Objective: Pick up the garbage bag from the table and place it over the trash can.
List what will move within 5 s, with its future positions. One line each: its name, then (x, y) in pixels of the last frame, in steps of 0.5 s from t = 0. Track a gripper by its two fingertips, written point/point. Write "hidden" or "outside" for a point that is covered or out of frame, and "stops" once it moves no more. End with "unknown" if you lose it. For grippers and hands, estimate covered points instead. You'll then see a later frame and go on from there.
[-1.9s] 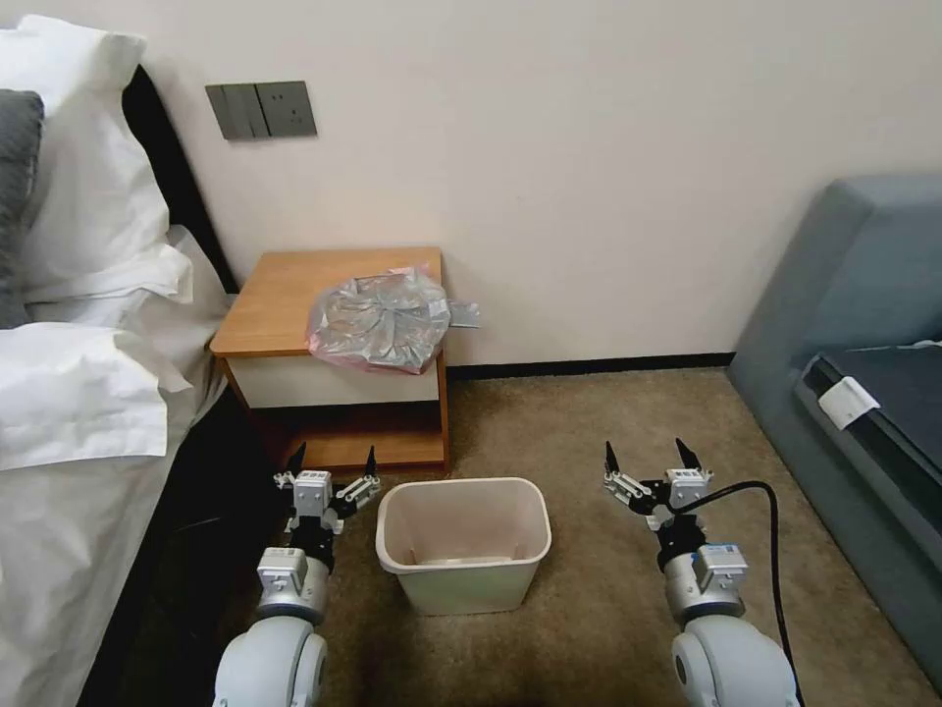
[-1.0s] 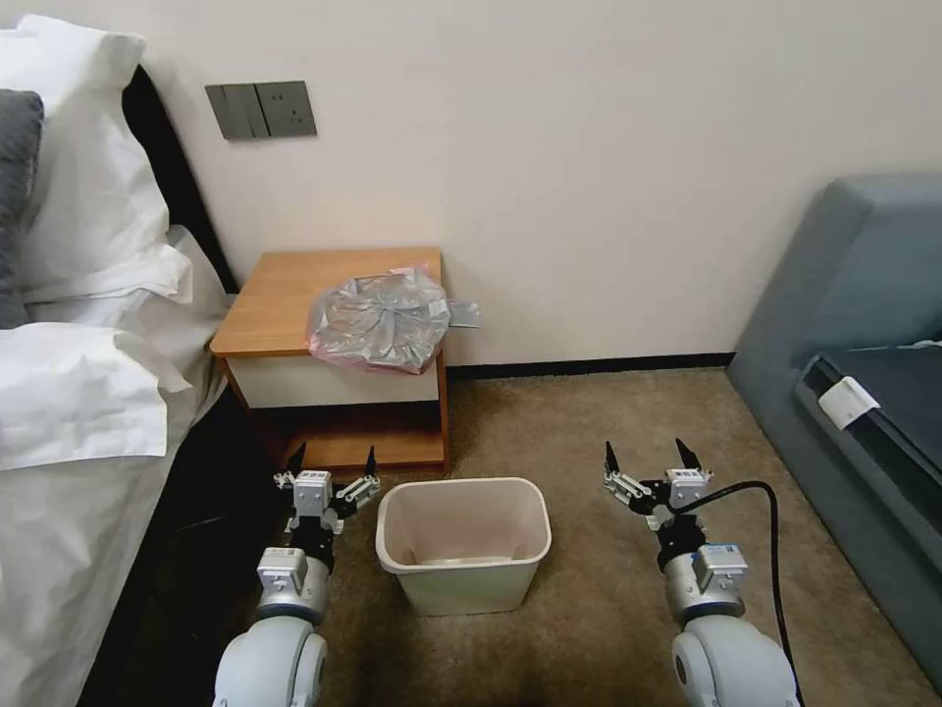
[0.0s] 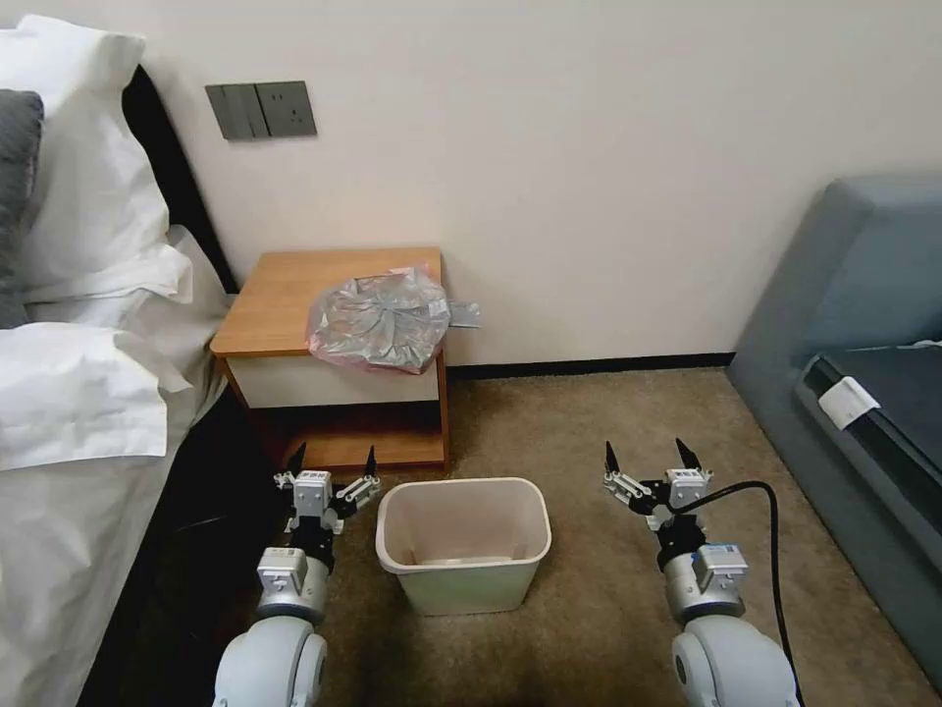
gray plastic garbage bag: (384, 320) (384, 320) (384, 320) (384, 320) (384, 320) (384, 320) (384, 320) (384, 320) (384, 320) (382, 321) (378, 342)
robot's left gripper: (306, 445)/(373, 447) (306, 444)/(373, 446) (276, 431)/(351, 427) (235, 428)/(320, 416) (230, 432)/(318, 422) (226, 452)/(313, 439) (229, 469)/(314, 454) (230, 483)/(314, 467) (229, 484)/(313, 467) (230, 489)/(315, 472) (230, 492)/(315, 475)
robot's right gripper: (677, 443)/(608, 445) (677, 443)/(609, 446) (699, 433)/(622, 432) (700, 431)/(621, 425) (637, 422)/(584, 399) (524, 398)/(511, 357) (489, 365)/(479, 323) (476, 335)/(466, 293) (464, 327)/(456, 299) (458, 309)/(457, 305) (459, 323)/(459, 323)

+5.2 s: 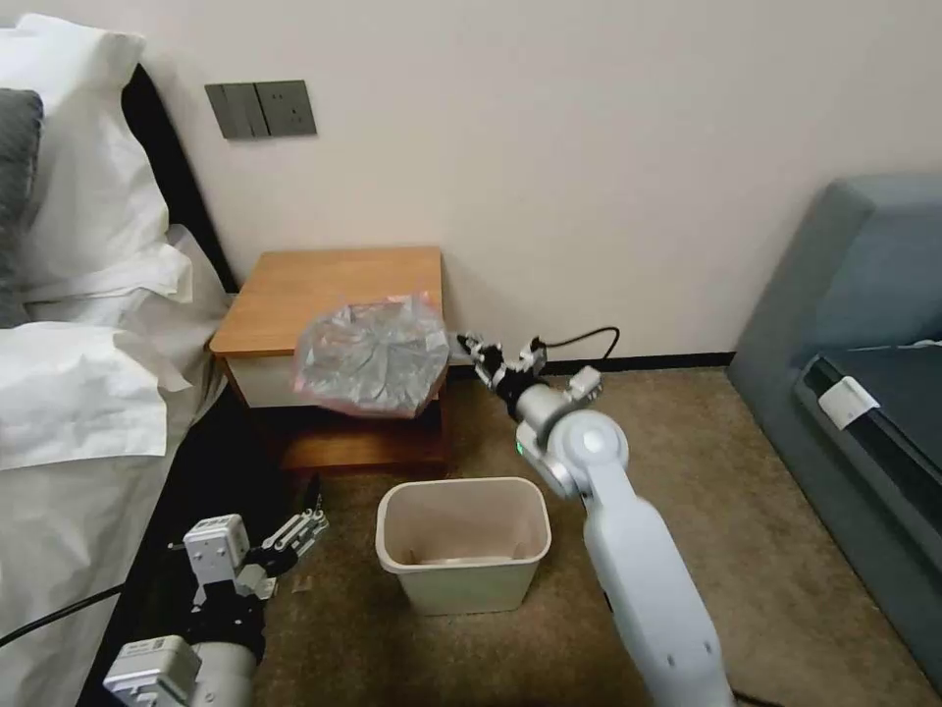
gray plastic garbage bag: (375, 356) (385, 439) (403, 508) (393, 527) (391, 532) (389, 533) (393, 532) stops
robot's left gripper: (232, 489)/(317, 472) (233, 487)/(318, 472) (229, 477)/(315, 462) (229, 462)/(316, 448) (231, 457)/(317, 444) (230, 453)/(317, 439) (233, 449)/(319, 435) (262, 483)/(341, 473) (282, 492)/(358, 488) (314, 507)/(373, 505) (325, 518)/(368, 516)
robot's right gripper: (458, 349)/(458, 349) (449, 396)/(449, 396) (466, 453)/(466, 453) (469, 480)/(468, 480) (479, 506)/(465, 491) (504, 524)/(468, 483) (520, 505)/(481, 457) (568, 477)/(531, 430) (594, 476)/(557, 428) (606, 482)/(568, 435) (607, 489)/(568, 442)

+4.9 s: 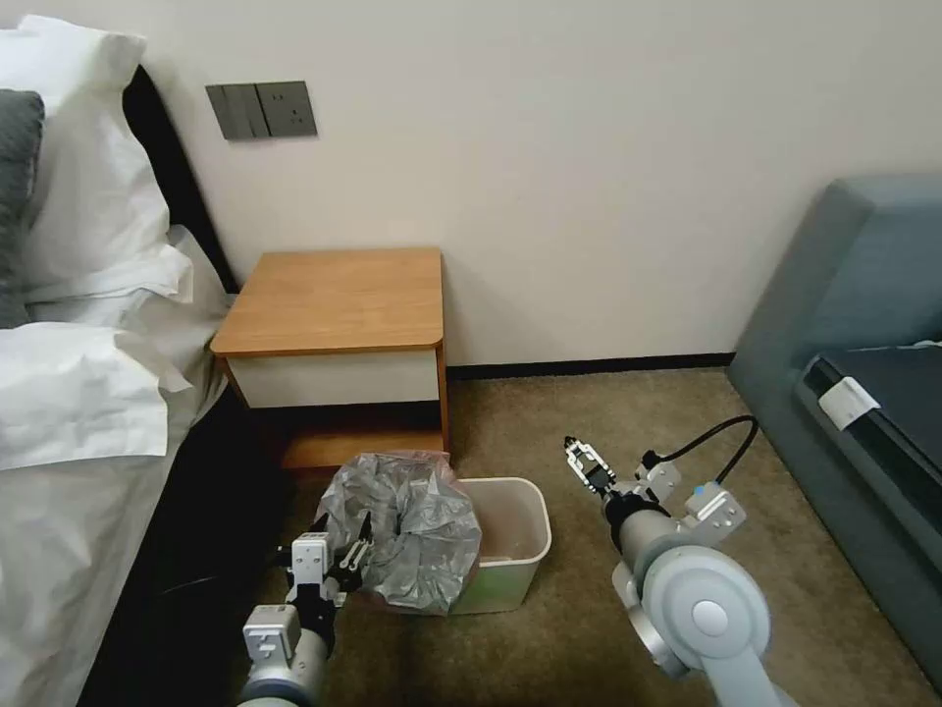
gray plastic garbage bag: (399, 532) (404, 531) (414, 530) (421, 530) (422, 529) (427, 527) (430, 527) (430, 526) (426, 523) (416, 508) (403, 490)
beige trash can: (464, 544) (464, 544) (464, 544) (464, 544) (464, 544) (464, 544) (464, 544) (464, 544) (465, 537) (461, 515) (452, 490)
robot's left gripper: (326, 516)/(370, 514) (325, 522)/(372, 520) (341, 523)/(386, 521) (347, 520)/(392, 518) (349, 515)/(392, 511) (357, 508)/(399, 505) (365, 516)/(407, 512) (370, 517)/(406, 513) (388, 518)/(393, 518) (373, 482)/(378, 481) (365, 463)/(369, 463)
robot's right gripper: (607, 488)/(568, 441) (601, 493)/(561, 446) (600, 493)/(561, 446) (602, 496)/(562, 449) (596, 499)/(556, 453) (591, 503)/(551, 457) (596, 501)/(557, 455) (598, 498)/(560, 453) (595, 495)/(556, 451) (580, 428)/(529, 400) (489, 443)/(425, 452)

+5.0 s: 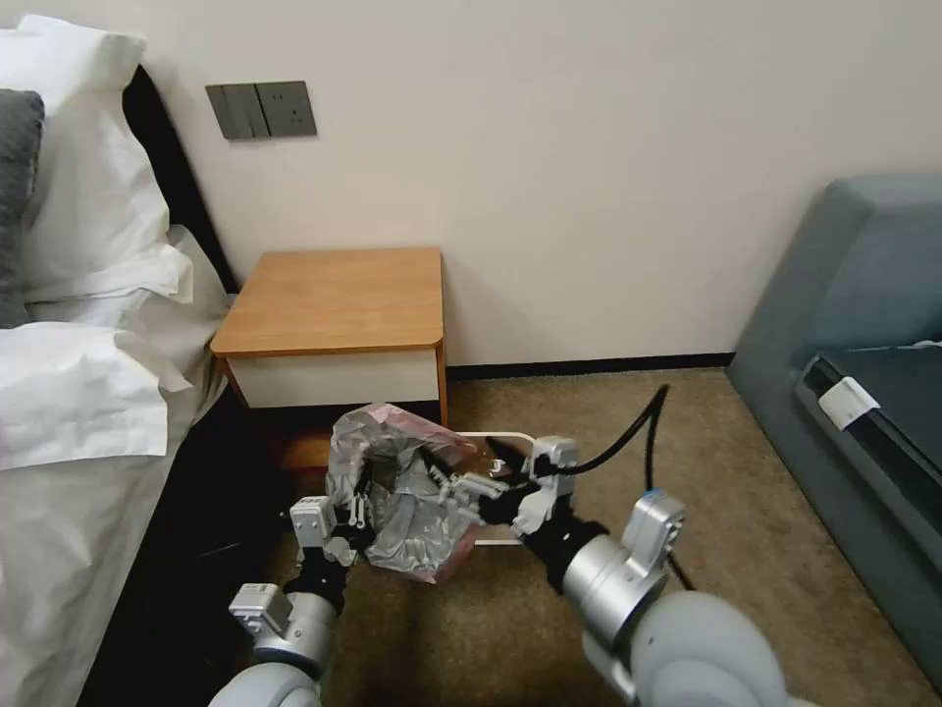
gray plastic garbage bag: (403, 490) (403, 483) (402, 480) (397, 480) (391, 493) (397, 473) (403, 457) (420, 449) (432, 444) stops
beige trash can: (452, 490) (461, 482) (461, 479) (456, 476) (440, 471) (440, 471) (446, 468) (450, 467) (453, 465) (453, 461) (455, 454)
robot's left gripper: (365, 463)/(369, 463) (364, 449)/(368, 448) (363, 444)/(368, 444) (359, 444)/(364, 444) (346, 454)/(351, 453) (346, 457)/(351, 456) (349, 451)/(354, 450) (353, 448)/(357, 448) (355, 445)/(360, 444) stops
robot's right gripper: (489, 443)/(425, 452) (466, 458)/(404, 458) (450, 448)/(420, 447) (434, 449)/(434, 449) (439, 437)/(439, 437) (459, 410)/(459, 410) (473, 390)/(473, 390) (496, 367)/(496, 367) (523, 374)/(523, 374) (525, 381)/(525, 381) (534, 395)/(534, 395)

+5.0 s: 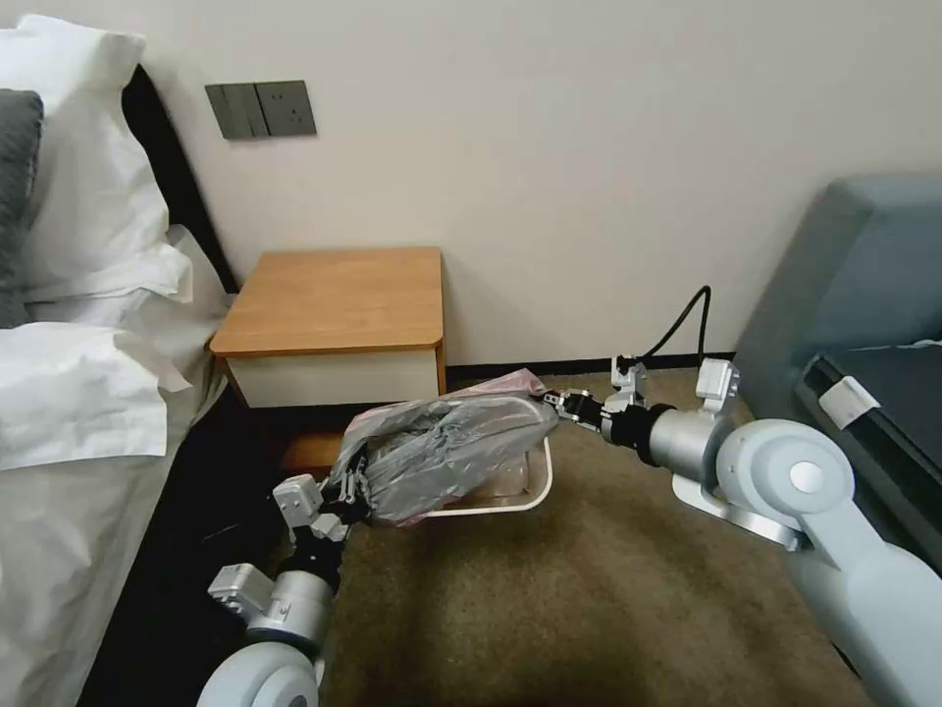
gray plastic garbage bag: (439, 448) (437, 440) (437, 438) (436, 435) (430, 426) (433, 422) (437, 420) (437, 417) (434, 417) (430, 416) (425, 414)
beige trash can: (455, 454) (449, 443) (448, 441) (446, 438) (440, 429) (441, 426) (445, 426) (447, 424) (443, 422) (440, 420) (434, 418)
robot's left gripper: (358, 440)/(362, 439) (355, 439)/(359, 437) (353, 433)/(357, 431) (353, 433)/(357, 431) (348, 428)/(352, 426) (344, 419)/(348, 417) (346, 415)/(351, 413) (347, 413)/(351, 412) stops
robot's right gripper: (534, 395)/(534, 395) (537, 399)/(531, 395) (553, 419)/(524, 400) (566, 409)/(530, 378) (564, 411)/(524, 377) (513, 453)/(470, 414) (499, 448)/(455, 412) (479, 434)/(457, 417) (475, 436)/(457, 423) (466, 431)/(463, 429) (474, 433)/(474, 433)

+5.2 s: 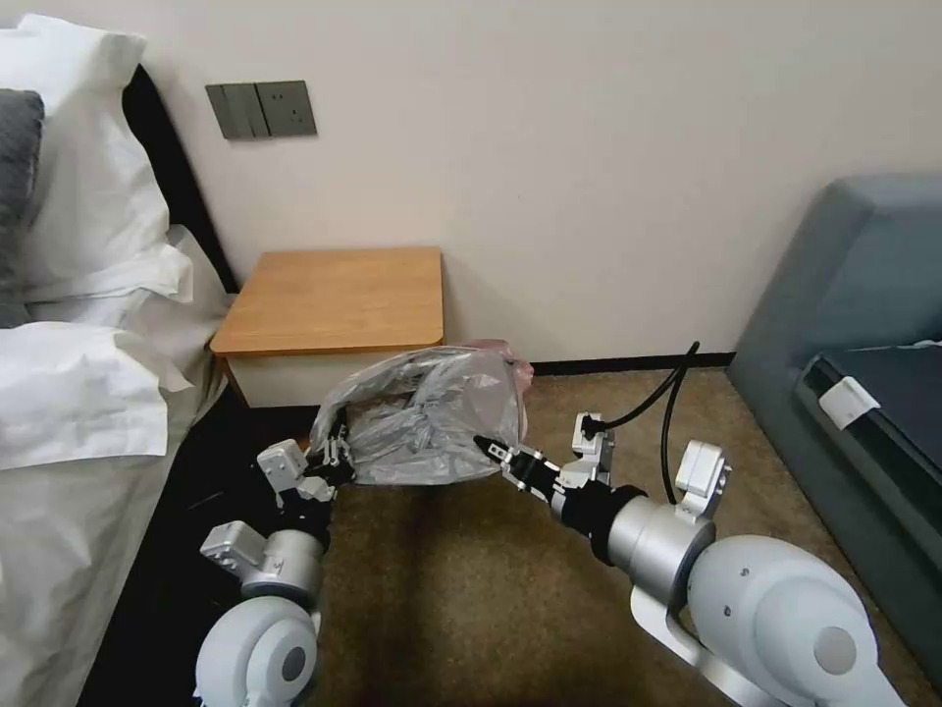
gray plastic garbage bag: (422, 414) (422, 414) (429, 408) (433, 406) (436, 407) (438, 410) (441, 411) (445, 411) (446, 412) stops
beige trash can: (431, 417) (431, 415) (432, 411) (434, 408) (436, 407) (437, 408) (440, 409) (445, 409) (446, 411) (450, 414) (461, 420)
robot's left gripper: (338, 411)/(342, 410) (336, 416)/(339, 414) (337, 414)/(340, 412) (339, 418)/(343, 416) (340, 415)/(343, 413) (338, 419)/(342, 417) (344, 421)/(347, 419) (350, 422)/(354, 420) (351, 422)/(354, 420) (355, 422)/(359, 420) (365, 421)/(368, 419)
robot's right gripper: (478, 444)/(478, 444) (491, 445)/(491, 445) (513, 442)/(512, 442) (538, 423)/(536, 422) (575, 436)/(541, 424) (592, 388)/(541, 379) (570, 363)/(530, 355) (550, 359)/(527, 347) (542, 351)/(536, 347) (543, 349)/(543, 349) (549, 359)/(549, 359)

